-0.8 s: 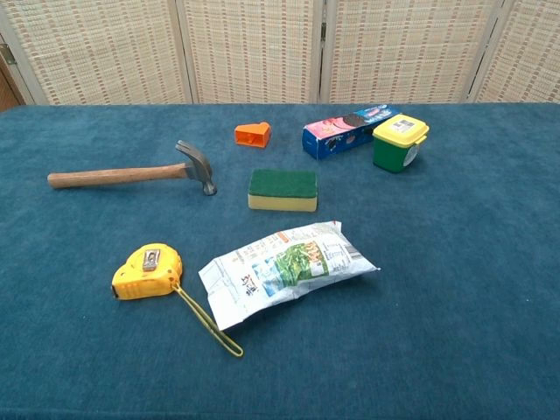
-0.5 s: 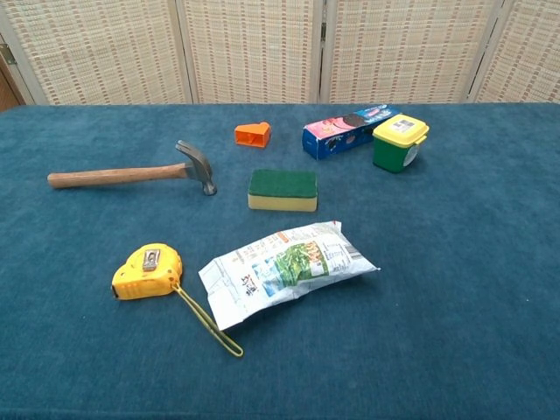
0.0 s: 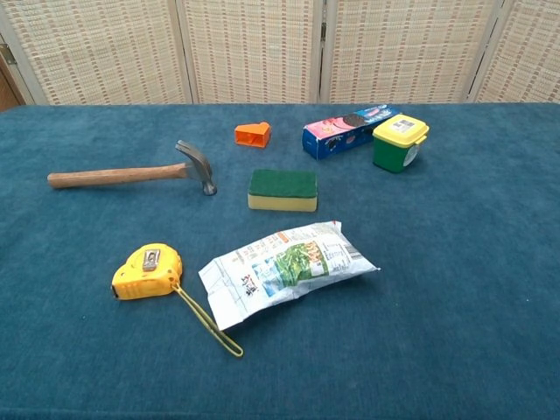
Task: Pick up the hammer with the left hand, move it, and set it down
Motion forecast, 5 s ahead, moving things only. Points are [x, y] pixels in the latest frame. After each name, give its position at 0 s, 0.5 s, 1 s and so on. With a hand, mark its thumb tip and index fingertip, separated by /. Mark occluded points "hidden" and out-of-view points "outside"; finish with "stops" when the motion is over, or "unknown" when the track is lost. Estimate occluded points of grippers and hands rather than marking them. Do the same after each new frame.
claw hammer with wooden handle: [140, 173] [140, 173] [140, 173] [140, 173] [140, 173] [139, 174] [138, 177] [153, 161] [171, 144] [184, 139] [184, 143]
left robot hand: outside [50, 161]/[91, 112] [109, 169]/[132, 130] [132, 179]/[154, 149] [149, 185]/[168, 161] [157, 184]/[170, 165] [158, 186]/[167, 170] [174, 172]/[181, 154] [196, 157]/[203, 137] [208, 152]/[215, 135] [205, 157]/[212, 140]

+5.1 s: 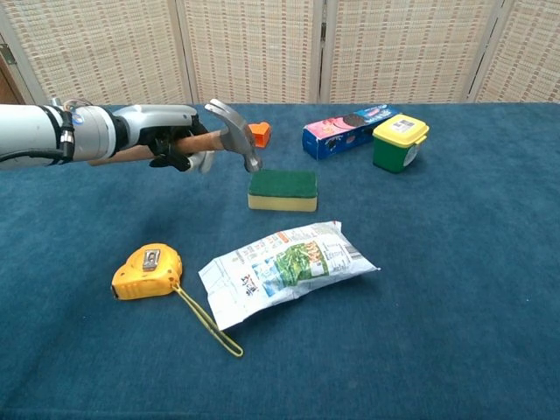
claw hammer with wooden handle: [183, 144] [171, 136] [179, 145] [186, 147] [200, 154] [207, 149] [209, 150] [205, 142] [199, 141] [152, 145] [137, 149]
left robot hand: [204, 158]/[210, 142] [190, 149]/[195, 133] [200, 160]/[205, 144] [205, 163]/[209, 147] [218, 170]/[223, 154] [225, 165]/[229, 149] [228, 166]/[232, 150] [223, 157]/[226, 141] [219, 157]/[221, 140] [174, 160]/[178, 144] [175, 160]/[178, 138]

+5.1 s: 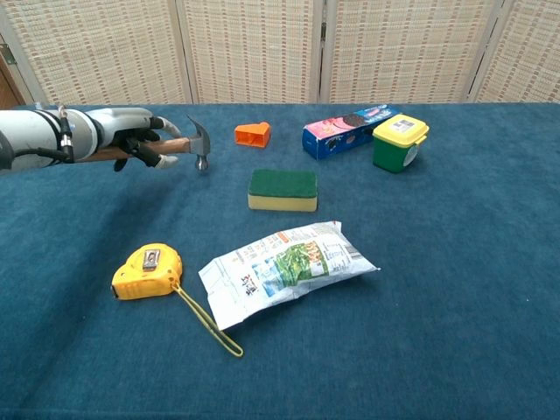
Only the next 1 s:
claw hammer with wooden handle: [136, 150] [117, 180] [117, 180]
left robot hand: [178, 160]/[180, 136] [127, 134]/[134, 79] outside

